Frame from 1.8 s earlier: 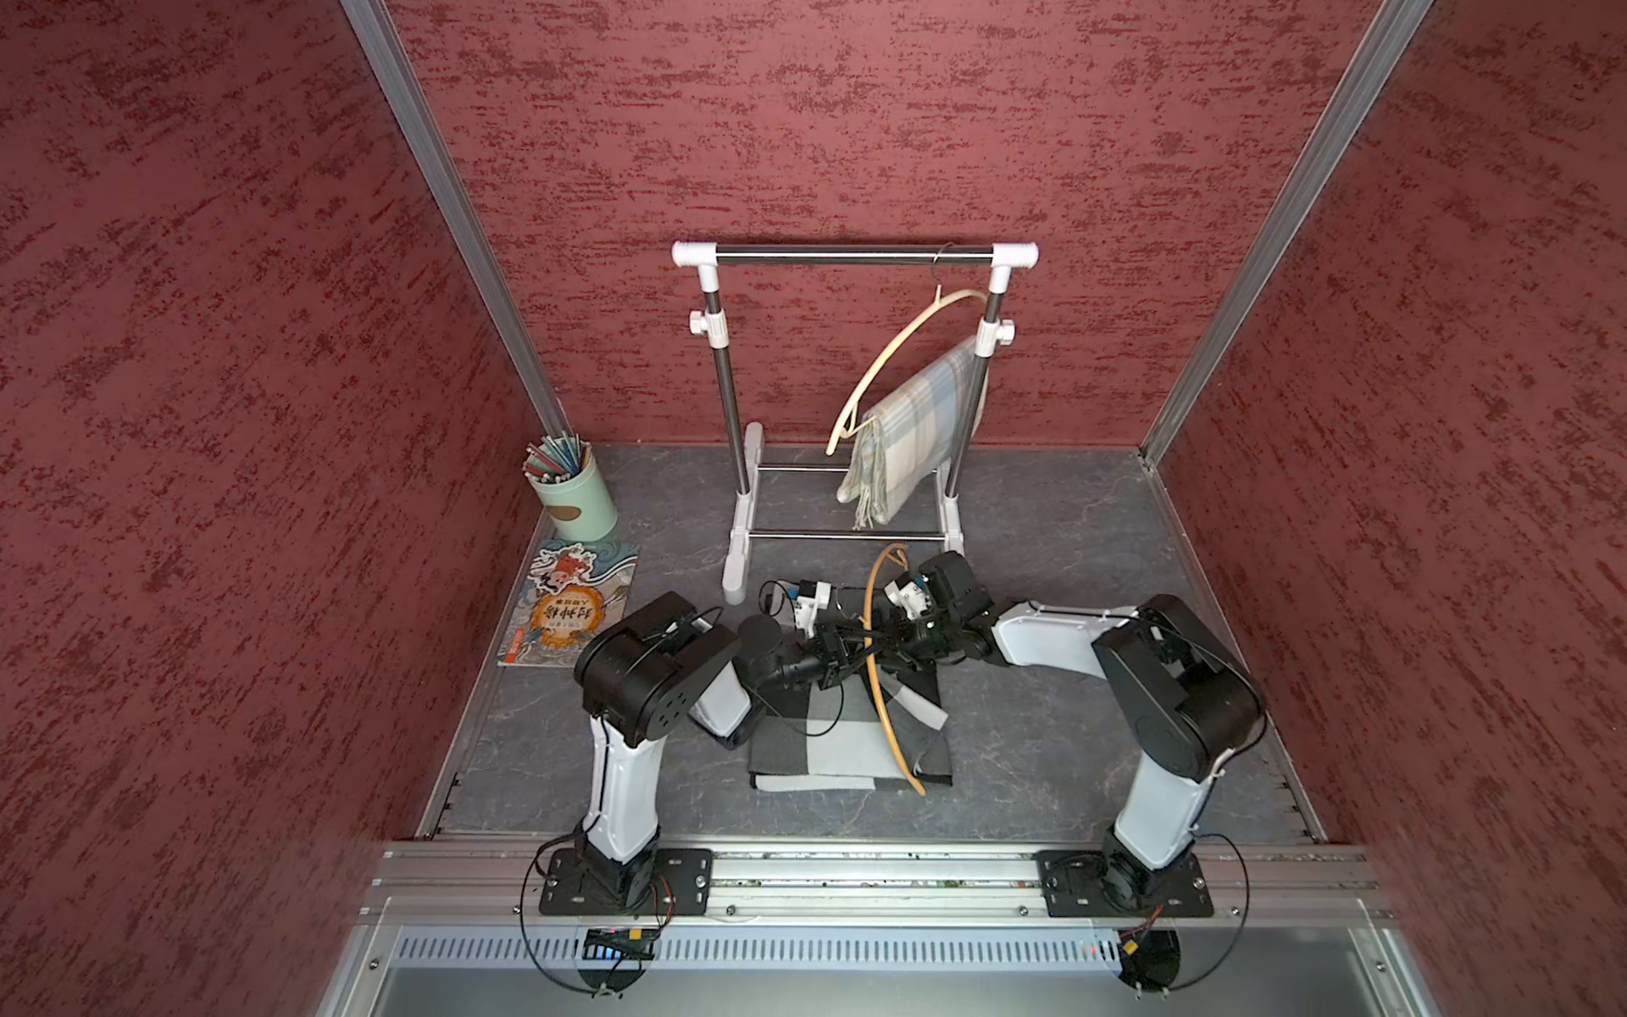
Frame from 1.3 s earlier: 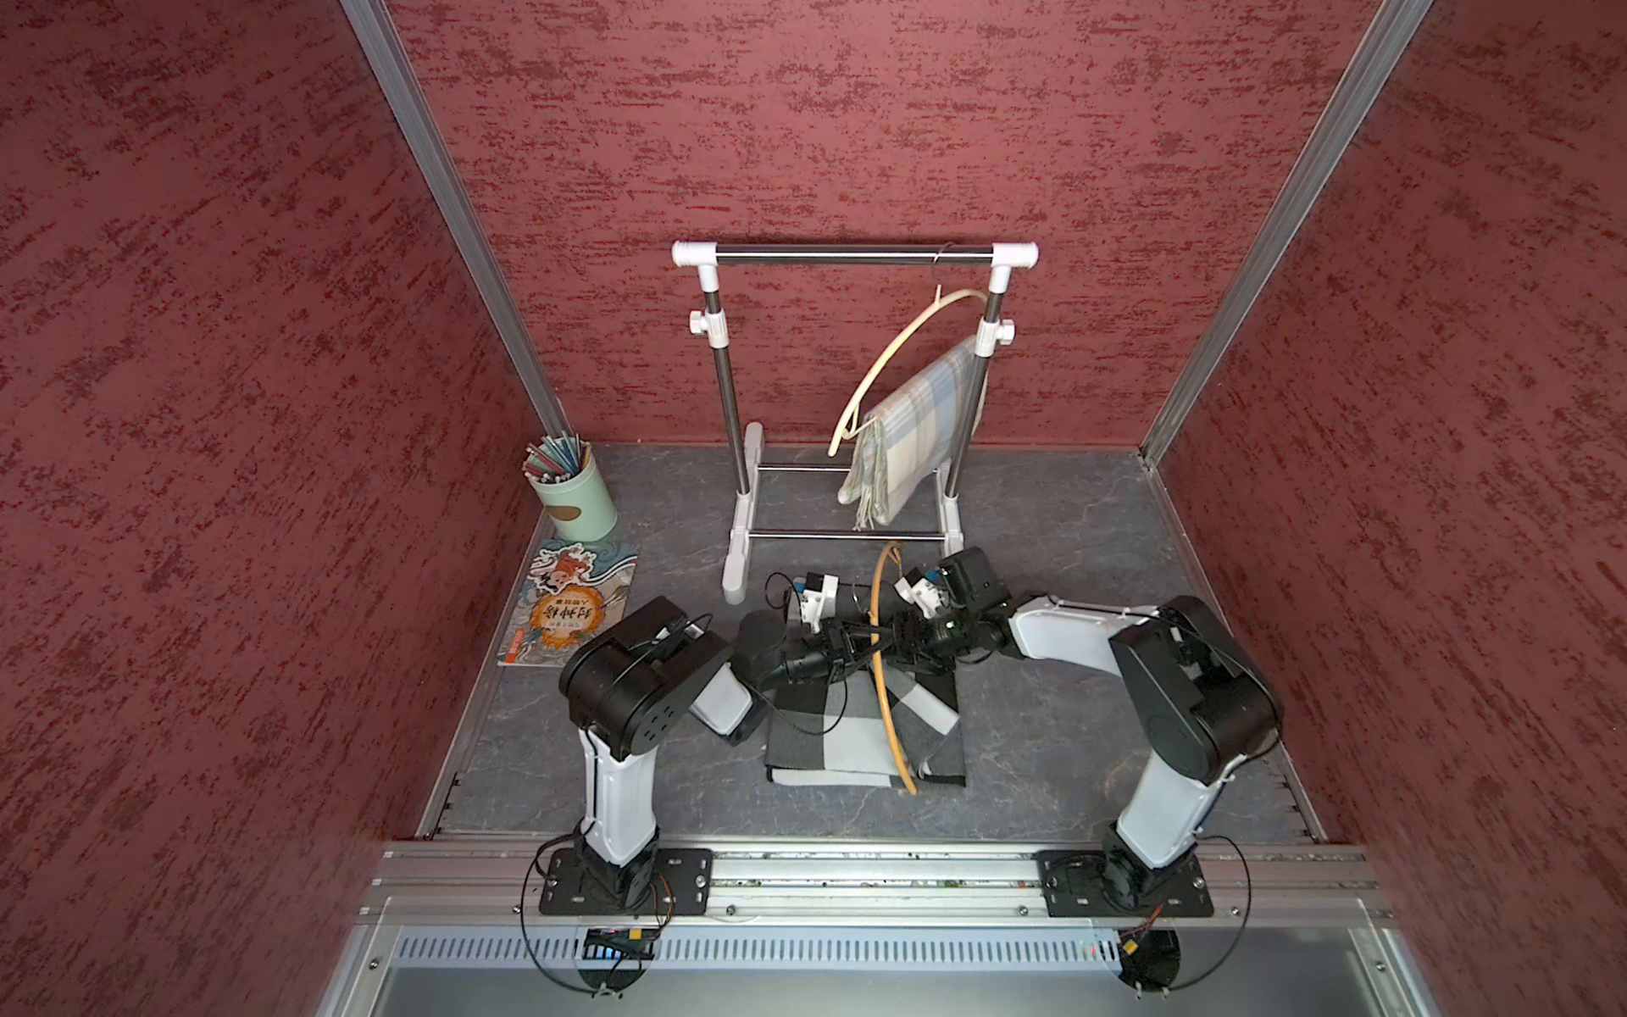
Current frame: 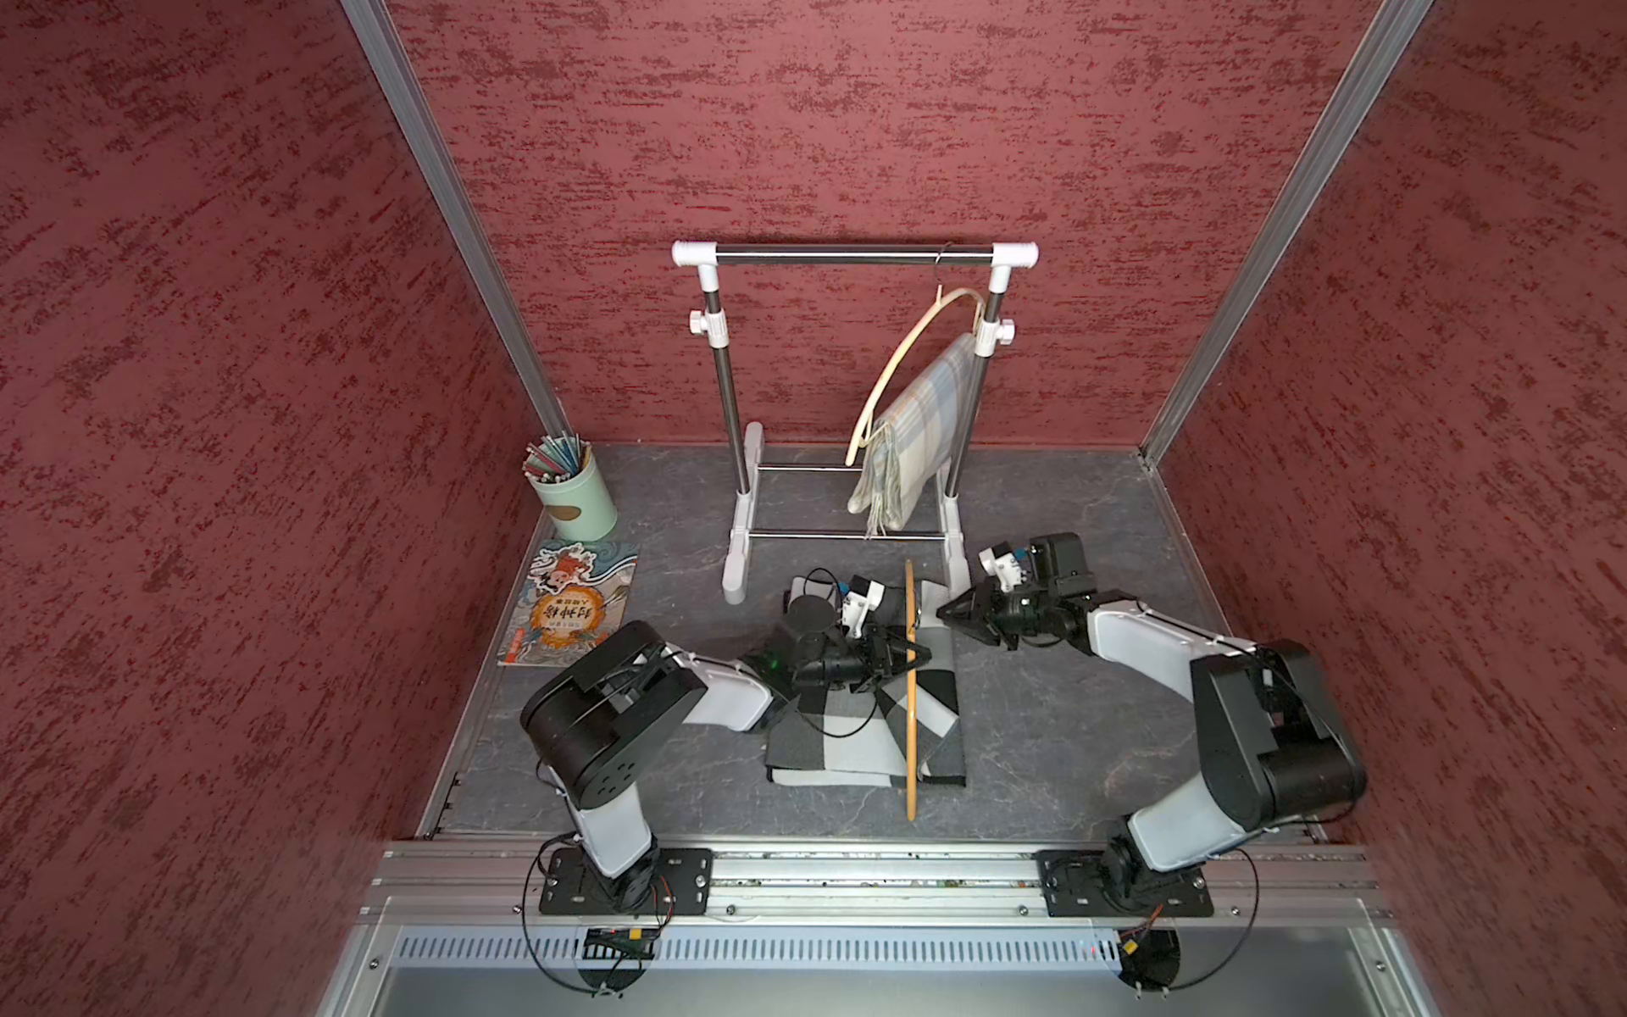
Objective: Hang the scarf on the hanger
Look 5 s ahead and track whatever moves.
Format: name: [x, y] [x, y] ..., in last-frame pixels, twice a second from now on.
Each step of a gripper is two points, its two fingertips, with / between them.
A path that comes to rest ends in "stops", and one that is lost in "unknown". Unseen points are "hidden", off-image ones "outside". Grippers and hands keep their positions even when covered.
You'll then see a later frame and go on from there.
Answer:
black, grey and white checkered scarf: [864, 689] [864, 689] [862, 689] [862, 686] [862, 686] [862, 686] [862, 686] [862, 686] [862, 686] [828, 678] [820, 681]
robot's left gripper: [928, 659]/[930, 658] [930, 663]/[932, 661] [932, 664]/[934, 662] [936, 668]/[939, 667] [942, 681]/[944, 680] [931, 686]/[951, 681] [831, 653]/[871, 638] [847, 684]/[870, 677] [856, 676]/[857, 676] [807, 632]/[809, 631] [776, 642]/[777, 642]
robot's right gripper: [936, 614]/[942, 621] [934, 709]/[935, 711] [881, 730]/[883, 732] [954, 616]/[979, 641] [950, 625]/[972, 642] [950, 647]/[951, 648] [953, 648]/[954, 649] [954, 649]/[955, 650] [954, 648]/[955, 648] [958, 605]/[959, 605] [950, 657]/[951, 658]

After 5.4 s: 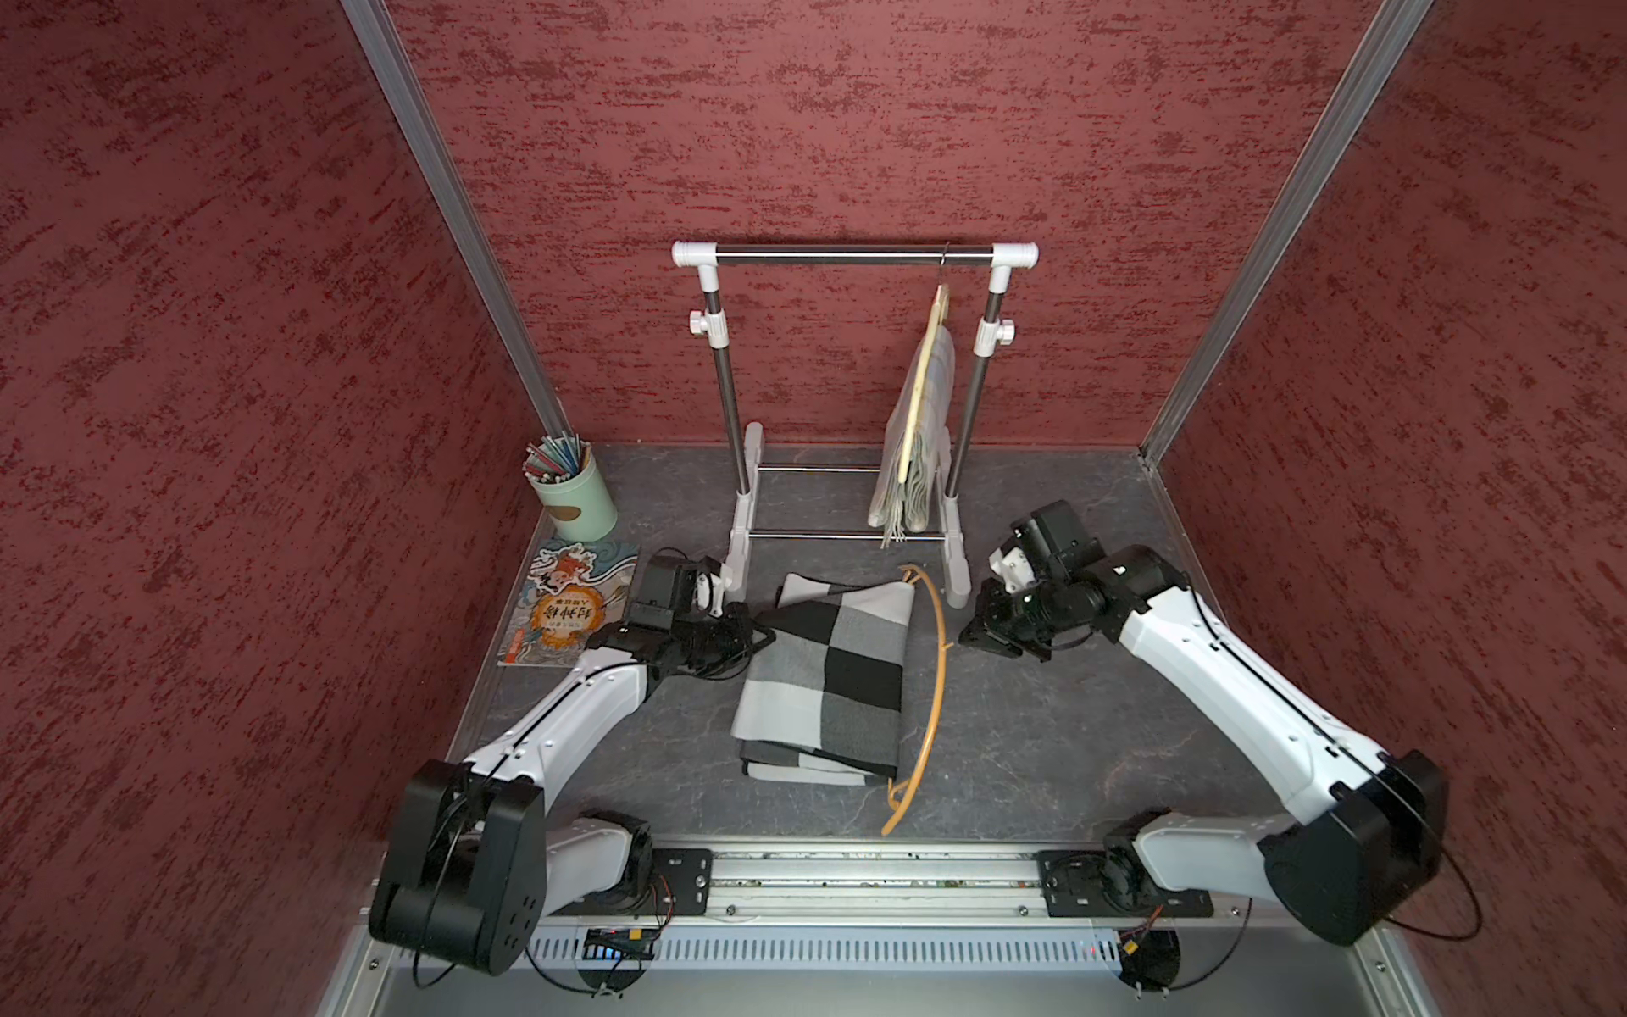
orange wooden hanger: [925, 697] [948, 656] [943, 648] [950, 655] [957, 662] [964, 669] [970, 678] [970, 679] [960, 666] stops
black, grey and white checkered scarf: [829, 679] [862, 659] [864, 664] [868, 669] [871, 674] [875, 679] [860, 679] [866, 677] [903, 672] [923, 669] [920, 669]
robot's left gripper: [772, 638]/[773, 637] [809, 655]/[810, 654] [842, 646]/[843, 645] [864, 678]/[865, 677] [867, 680]/[868, 679] [848, 659]/[849, 659] [785, 620]/[786, 619] [778, 633]/[779, 632] [775, 678]/[788, 660] [781, 657]/[800, 635] [937, 654]/[976, 674]
robot's right gripper: [963, 639]/[963, 640] [1000, 585]/[1001, 585] [997, 569]/[998, 570] [997, 567]/[998, 567] [1001, 567]/[1001, 568] [1016, 595]/[1017, 596] [1020, 602]/[1021, 603] [1017, 612]/[1019, 612] [1006, 592]/[1008, 592] stops

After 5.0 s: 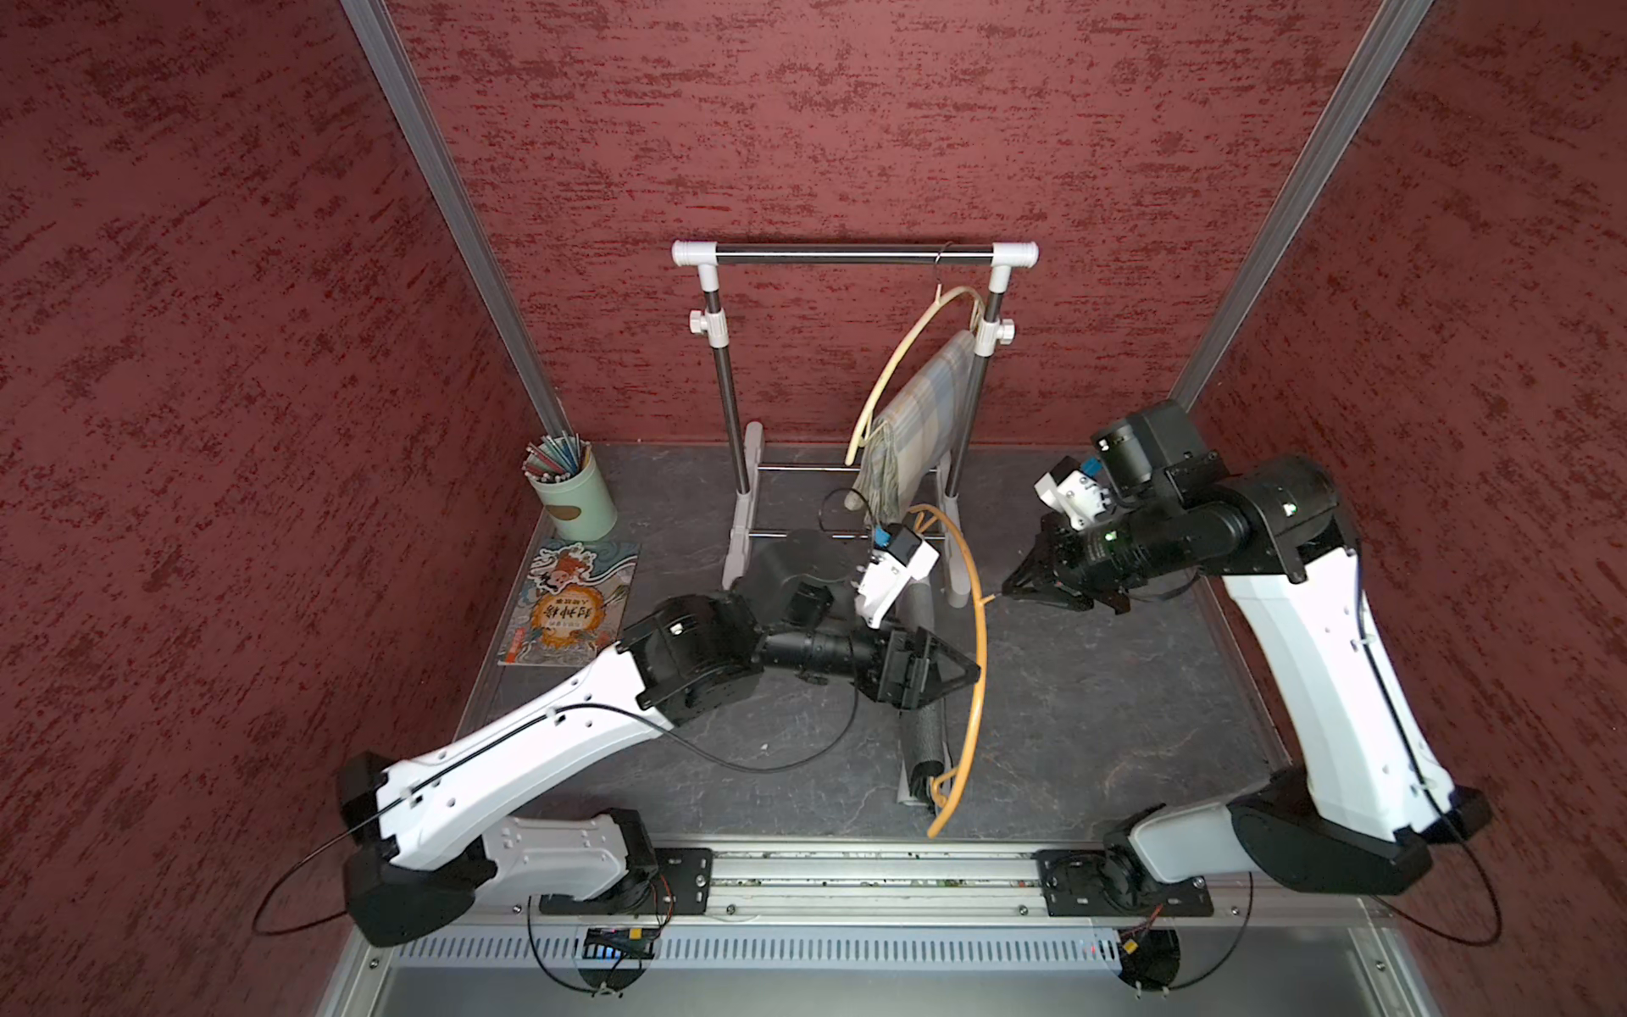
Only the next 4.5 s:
orange wooden hanger: [961, 669] [961, 659] [889, 609] [816, 559] [768, 485] [755, 374] [765, 384] [801, 371] [785, 370] [803, 366]
black, grey and white checkered scarf: [920, 669] [915, 664] [881, 631] [847, 599] [813, 545] [780, 458] [760, 458] [803, 427] [773, 437] [796, 425]
robot's left gripper: [937, 654]/[976, 674] [974, 708]/[991, 717] [919, 678]/[923, 679] [824, 622]/[826, 622] [779, 457]/[779, 454] [766, 363]/[766, 360] [782, 390]/[780, 369] [654, 469]/[687, 450] [632, 623]/[696, 609] [637, 578]/[696, 573]
robot's right gripper: [1008, 589]/[1009, 590] [1008, 588]/[1010, 588] [983, 565]/[1033, 580] [997, 548]/[1035, 523] [983, 564]/[1022, 529] [978, 574]/[1017, 539] [979, 592]/[1018, 560] [993, 571]/[1051, 565] [1056, 604]/[1123, 615] [1049, 578]/[1109, 586]

